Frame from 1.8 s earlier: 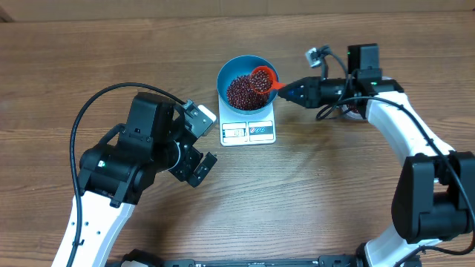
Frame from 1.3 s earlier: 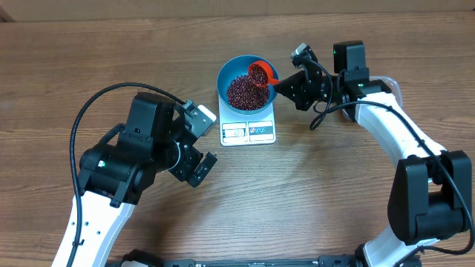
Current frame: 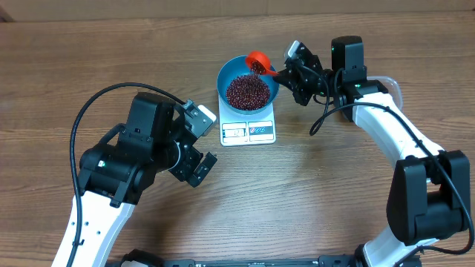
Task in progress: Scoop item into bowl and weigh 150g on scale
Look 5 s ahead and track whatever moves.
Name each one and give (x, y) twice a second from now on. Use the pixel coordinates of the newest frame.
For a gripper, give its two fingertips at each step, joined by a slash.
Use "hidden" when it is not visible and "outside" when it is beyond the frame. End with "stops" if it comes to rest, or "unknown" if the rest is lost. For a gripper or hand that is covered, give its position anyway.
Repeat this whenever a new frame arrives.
orange scoop with blue handle: (270, 70) (267, 68) (297, 56) (388, 79) (386, 100) (386, 101) (385, 102) (386, 102) (382, 94) (330, 86) (278, 84)
robot's right gripper: (276, 76)/(276, 76) (273, 73)/(273, 73) (302, 49)/(302, 49) (387, 95)/(387, 95) (381, 108)/(381, 108) (371, 109)/(371, 109) (364, 111)/(364, 111) (379, 107)/(379, 107) (379, 102)/(379, 102) (331, 93)/(331, 93) (280, 93)/(280, 93)

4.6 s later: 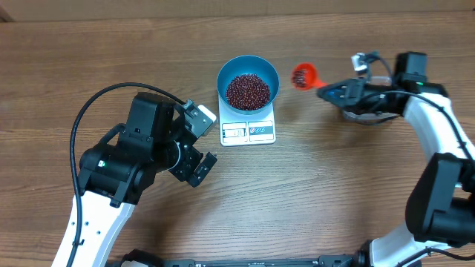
orange scoop with blue handle: (318, 84) (276, 84) (268, 82) (268, 75) (267, 71) stops
robot's right gripper: (317, 93)/(317, 93) (274, 94)/(274, 94) (272, 88)/(272, 88) (272, 81)/(272, 81) (272, 77)/(272, 77) (272, 77)/(272, 77) (272, 76)/(272, 76) (273, 75)/(273, 75) (272, 74)/(272, 74) (271, 75)/(271, 75) (267, 77)/(267, 77)

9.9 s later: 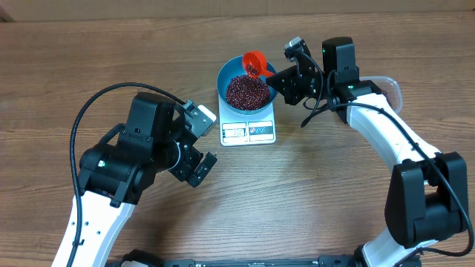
orange scoop with blue handle: (266, 73) (265, 74) (321, 79) (377, 83) (397, 85) (386, 83) hidden (369, 130) (343, 154) (334, 158) (332, 157)
robot's right gripper: (269, 80)/(269, 80) (267, 81)/(267, 81) (311, 70)/(311, 70) (381, 84)/(381, 84) (390, 95)/(390, 95) (385, 96)/(385, 96) (399, 80)/(399, 80) (375, 128)/(375, 128) (335, 158)/(335, 158) (327, 162)/(328, 162) (326, 161)/(329, 165)

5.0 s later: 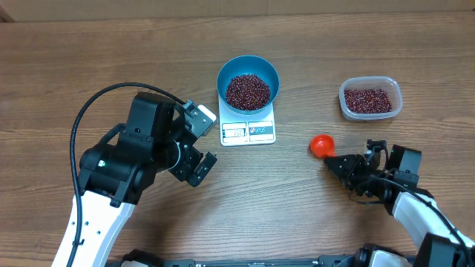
robot's right gripper: (326, 161)/(329, 165) (322, 153)/(336, 170) (347, 161)/(373, 183) (363, 137)/(391, 160) (335, 114)/(356, 130) (327, 128)/(350, 137) (334, 137)/(358, 147) (342, 142)/(364, 150) (352, 147)/(375, 153) (343, 158)/(377, 165) (343, 160)/(377, 166)

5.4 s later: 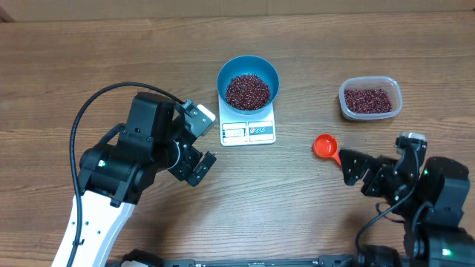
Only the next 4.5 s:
robot's right gripper: (342, 153)/(376, 157) (346, 148)/(383, 146) (345, 146)/(382, 142) (347, 148)/(384, 145) stops

